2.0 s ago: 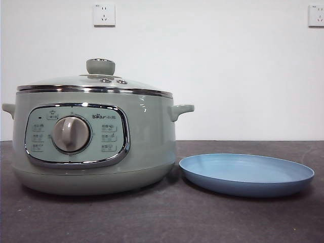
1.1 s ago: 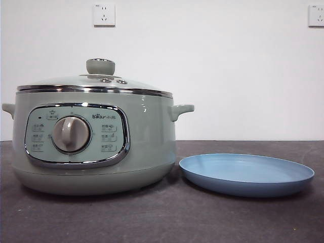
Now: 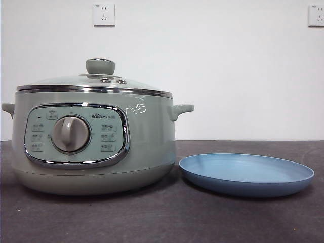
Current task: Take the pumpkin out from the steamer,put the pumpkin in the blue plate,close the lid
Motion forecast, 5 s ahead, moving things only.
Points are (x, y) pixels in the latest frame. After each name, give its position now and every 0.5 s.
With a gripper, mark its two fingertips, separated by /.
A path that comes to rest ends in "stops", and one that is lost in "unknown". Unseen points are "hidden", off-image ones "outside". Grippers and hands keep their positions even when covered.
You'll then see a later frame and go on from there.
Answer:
glass steamer lid: (95, 83) (95, 83) (95, 83) (95, 83) (95, 83) (95, 83) (95, 82) (95, 82) (72, 20) hidden hidden
left gripper: outside outside outside (47, 10)/(65, 0) (79, 39)/(106, 22) (91, 75)/(118, 66) (93, 75)/(114, 71) (92, 74)/(113, 70) (64, 7)/(84, 3) outside outside
right gripper: outside outside outside outside (273, 0)/(312, 3) (273, 0)/(312, 4) (274, 0)/(313, 6) (274, 0)/(313, 5) (242, 0)/(280, 15) (154, 14)/(193, 48) (82, 87)/(128, 93)

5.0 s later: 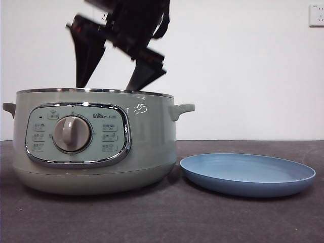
glass steamer lid: hidden hidden hidden hidden hidden hidden (53, 18) (89, 71) (98, 83) stops
orange toy pumpkin: hidden hidden (170, 31) (244, 89) (246, 150) (247, 161) stops
left gripper: outside outside outside outside outside outside outside (89, 58)/(111, 59) (96, 76)/(118, 74) (88, 64)/(110, 62) (61, 21)/(83, 16)
right gripper: (79, 90)/(125, 95) (76, 131)/(121, 134) (148, 31)/(192, 27) (220, 95)/(265, 82) (222, 153)/(267, 144) (220, 148)/(269, 144) (225, 55)/(275, 64) (250, 2)/(303, 15) (252, 3)/(305, 16) (255, 5)/(308, 16) (258, 0)/(311, 2)

